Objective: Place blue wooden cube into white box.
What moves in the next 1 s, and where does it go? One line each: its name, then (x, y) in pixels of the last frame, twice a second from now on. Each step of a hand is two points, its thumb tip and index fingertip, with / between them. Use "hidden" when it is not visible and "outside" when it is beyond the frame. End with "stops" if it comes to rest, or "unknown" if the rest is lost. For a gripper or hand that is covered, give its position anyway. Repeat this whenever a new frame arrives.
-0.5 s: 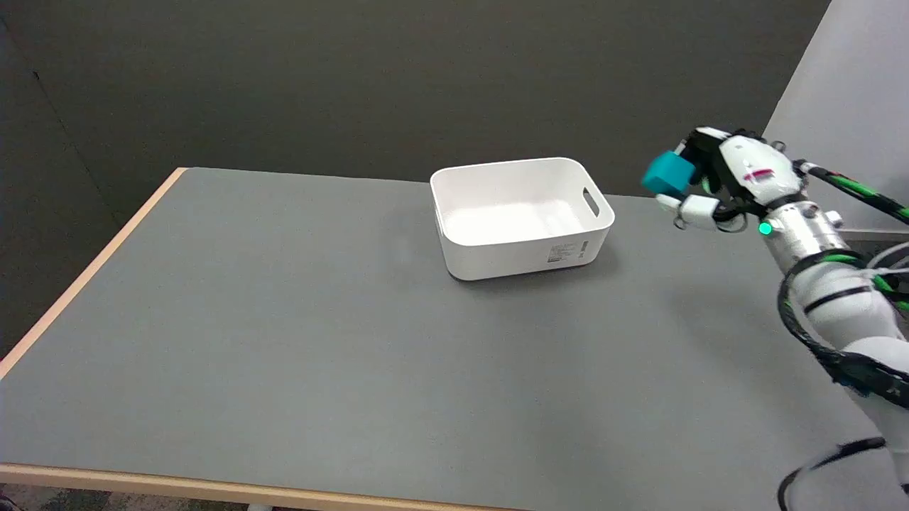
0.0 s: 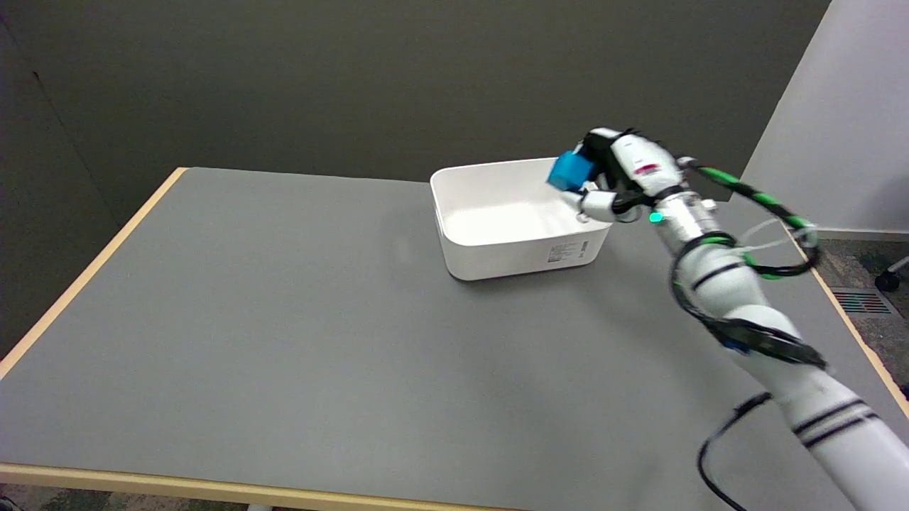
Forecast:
blue wooden cube: (570, 172) (531, 194) (503, 210)
robot hand: (564, 194)/(577, 152) (527, 213)/(538, 179) (508, 175)/(541, 122)

